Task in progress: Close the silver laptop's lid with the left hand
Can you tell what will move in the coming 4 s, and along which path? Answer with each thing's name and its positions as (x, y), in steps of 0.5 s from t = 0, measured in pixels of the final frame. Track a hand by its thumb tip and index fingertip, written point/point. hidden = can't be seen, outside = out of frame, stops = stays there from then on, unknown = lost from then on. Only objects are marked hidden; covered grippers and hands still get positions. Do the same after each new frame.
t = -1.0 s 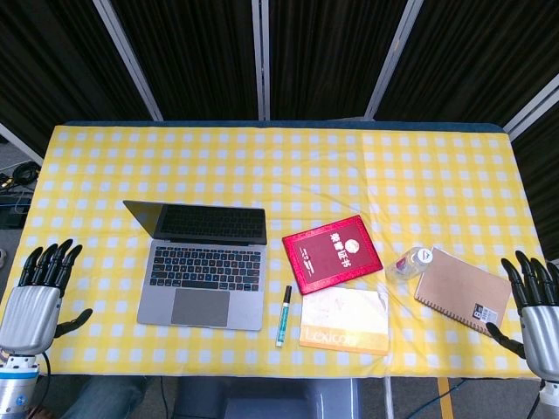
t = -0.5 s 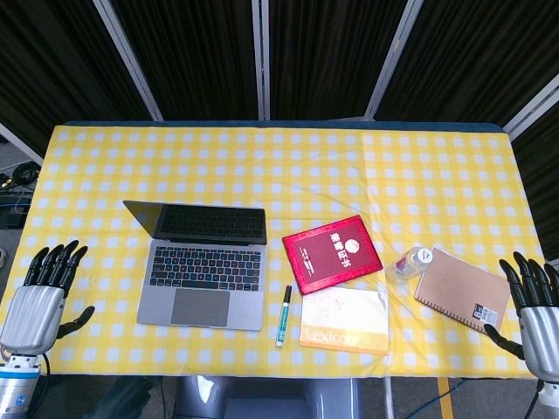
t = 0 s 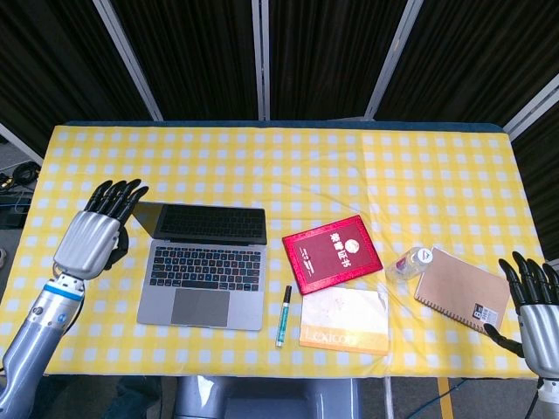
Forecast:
silver laptop: (204, 264) (204, 264) (204, 266) (204, 278) (205, 288) stops
left robot hand: (123, 229)/(147, 188) (157, 218)/(182, 180) (155, 214)/(176, 196) (155, 233)/(178, 226) (157, 266)/(182, 262) (162, 289)/(186, 286) (175, 304)/(197, 304) (181, 311)/(200, 311) (169, 291)/(194, 280)

